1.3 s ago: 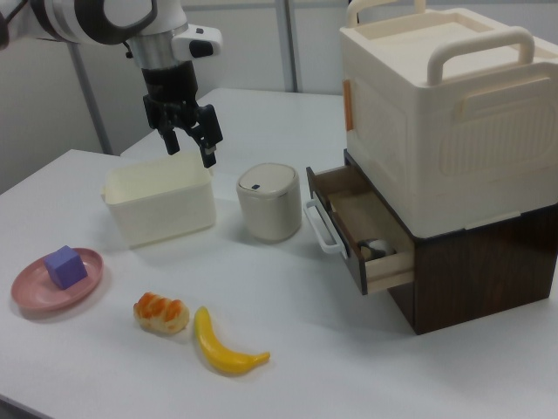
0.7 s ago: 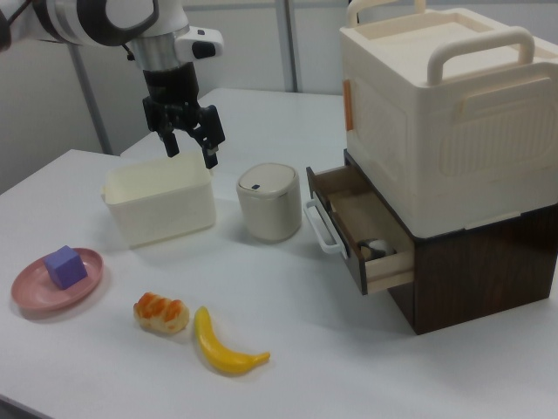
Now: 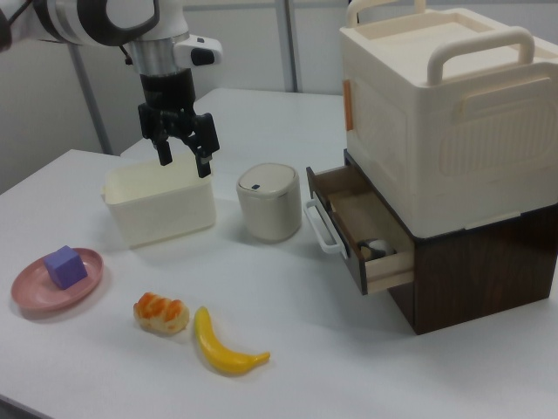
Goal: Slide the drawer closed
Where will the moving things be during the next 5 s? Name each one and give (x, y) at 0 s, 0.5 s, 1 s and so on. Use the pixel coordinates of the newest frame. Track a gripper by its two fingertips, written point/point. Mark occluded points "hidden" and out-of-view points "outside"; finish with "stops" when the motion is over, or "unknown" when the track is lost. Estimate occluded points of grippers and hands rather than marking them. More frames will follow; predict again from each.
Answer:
dark wooden drawer with white handle: (377, 223) (377, 223) (377, 223) (377, 223) (377, 223) (377, 223) (377, 223) (387, 222) (399, 220) (410, 218) (418, 216)
gripper: (204, 175)/(168, 164) (202, 179)/(166, 168) (192, 195)/(157, 184) (218, 240)/(194, 231) (239, 251)/(239, 251) (272, 265)/(272, 265) (304, 260)/(303, 260) (321, 251)/(321, 250) (337, 250)/(337, 250) (354, 256)/(353, 256) (368, 254)/(368, 253)

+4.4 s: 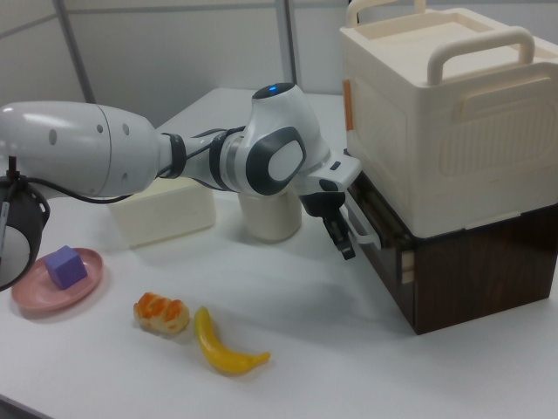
dark wooden drawer with white handle: (408, 218) (416, 217) (420, 216) stops
gripper: (351, 257)/(351, 257) (367, 252)/(367, 251) (367, 252)/(367, 251) (325, 220)/(324, 220) (234, 193)/(234, 193) (185, 185)/(184, 185) (180, 168)/(180, 167) (187, 163)/(185, 162) (204, 163)/(178, 155) (209, 160)/(176, 151) (220, 159)/(185, 149)

